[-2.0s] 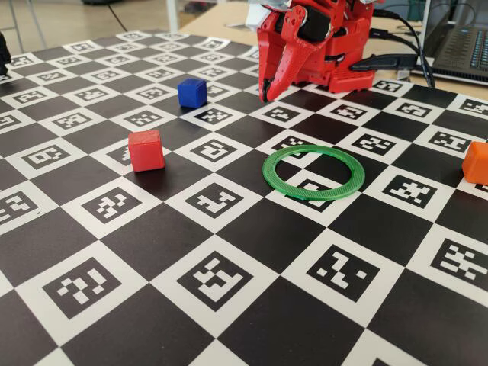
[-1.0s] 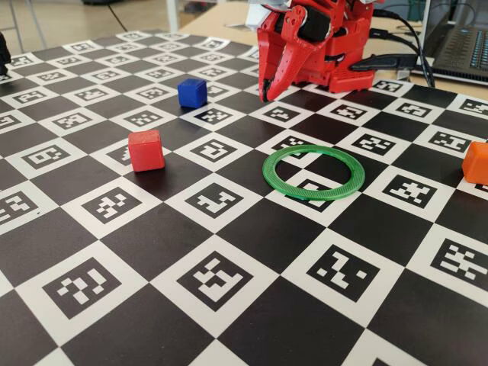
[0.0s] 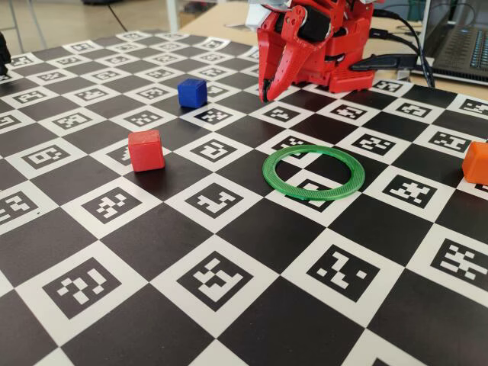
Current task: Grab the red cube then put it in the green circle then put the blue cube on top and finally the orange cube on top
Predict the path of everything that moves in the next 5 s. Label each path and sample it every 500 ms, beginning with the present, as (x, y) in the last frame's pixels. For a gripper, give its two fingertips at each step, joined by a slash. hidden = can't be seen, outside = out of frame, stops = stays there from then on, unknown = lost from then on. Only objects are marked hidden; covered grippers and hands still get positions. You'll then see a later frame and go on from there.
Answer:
red robot gripper: (269, 101)/(264, 101) (270, 101)/(264, 101) (267, 75)/(262, 76) (258, 6)/(255, 7) outside (139, 38)/(175, 34) (92, 89)/(176, 81) (78, 137)/(177, 122) (86, 166)/(178, 145) (79, 168)/(173, 149) (79, 166)/(174, 151)

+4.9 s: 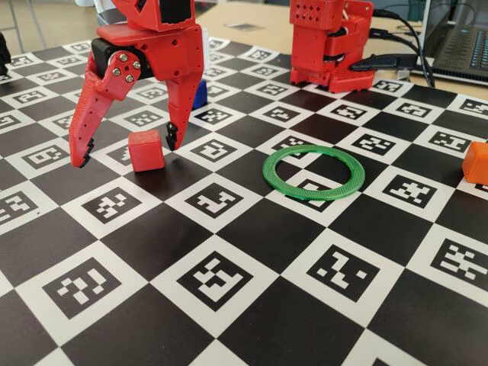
red cube: (146, 151) (146, 151) (146, 151) (146, 151) (148, 118) (149, 84) (150, 51) (235, 42) (284, 66) (308, 108) (324, 122)
red robot gripper: (79, 167)/(174, 150) (78, 162)/(176, 153) (79, 166)/(178, 159) (69, 161)/(169, 156) (88, 129)/(170, 124) (107, 97)/(170, 93) (126, 66)/(170, 62) (211, 61)/(251, 50) (262, 86)/(295, 70) (289, 128)/(315, 109) (306, 141)/(330, 122)

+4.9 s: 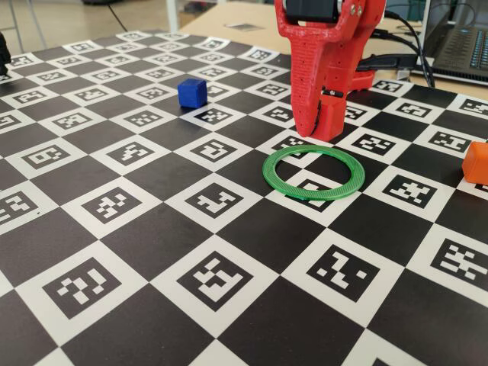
red cube: (325, 117) (322, 138) (320, 146) (319, 150) (316, 155) stops
red robot gripper: (306, 136)/(330, 118) (304, 157)/(328, 139) (303, 165)/(326, 146) (301, 169)/(325, 150) (300, 174)/(322, 155) (300, 175)/(322, 156) (296, 177)/(322, 155) (286, 176)/(321, 146) (266, 147)/(309, 121) (209, 88)/(262, 71) (158, 32)/(215, 24)

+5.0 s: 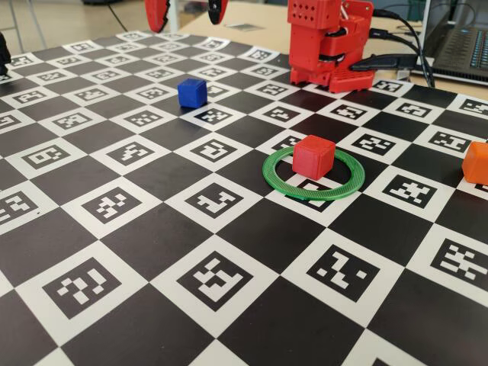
blue cube: (192, 93) (192, 93) (192, 93) (192, 93) (192, 93) (192, 93) (192, 93) (192, 93) (192, 93) (194, 92) (191, 72)
red robot gripper: (158, 32)/(215, 24) (149, 27)/(207, 19) (159, 66)/(210, 53) (158, 86)/(208, 73) (156, 103)/(206, 90) (155, 105)/(205, 92) (156, 107)/(200, 93) (163, 110)/(199, 94) (171, 112)/(198, 94) (181, 108)/(199, 94) (177, 87)/(196, 73)

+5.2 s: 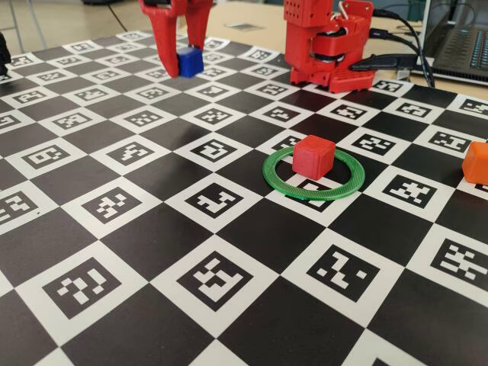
blue cube: (188, 62) (190, 17) (278, 30) (306, 45) (319, 65) (323, 89) (326, 103) (330, 104) (331, 107) (326, 114) (323, 120)
red robot gripper: (174, 78)/(195, 63) (170, 34)/(200, 20) (251, 52)/(290, 35) (278, 69)/(314, 49) (292, 90)/(326, 68) (297, 112)/(329, 91) (302, 125)/(332, 105) (307, 126)/(336, 105) (308, 129)/(336, 108) (304, 136)/(331, 116) (303, 141)/(329, 122)

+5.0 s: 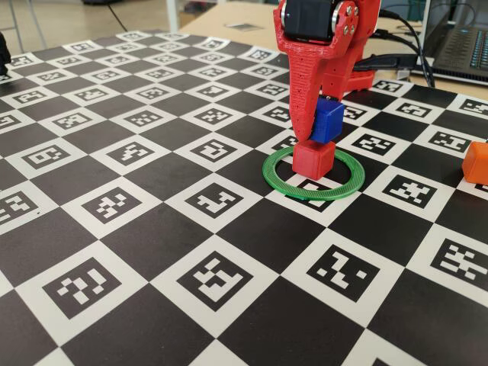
blue cube: (323, 120) (323, 125) (317, 126) stops
red robot gripper: (303, 141)/(329, 122) (302, 146)/(328, 126) (296, 147)/(324, 127) (296, 148)/(324, 128) (284, 153)/(324, 128) (279, 146)/(323, 120) (277, 61)/(326, 57) (316, 7)/(357, 18) (374, 15)/(398, 20) outside outside

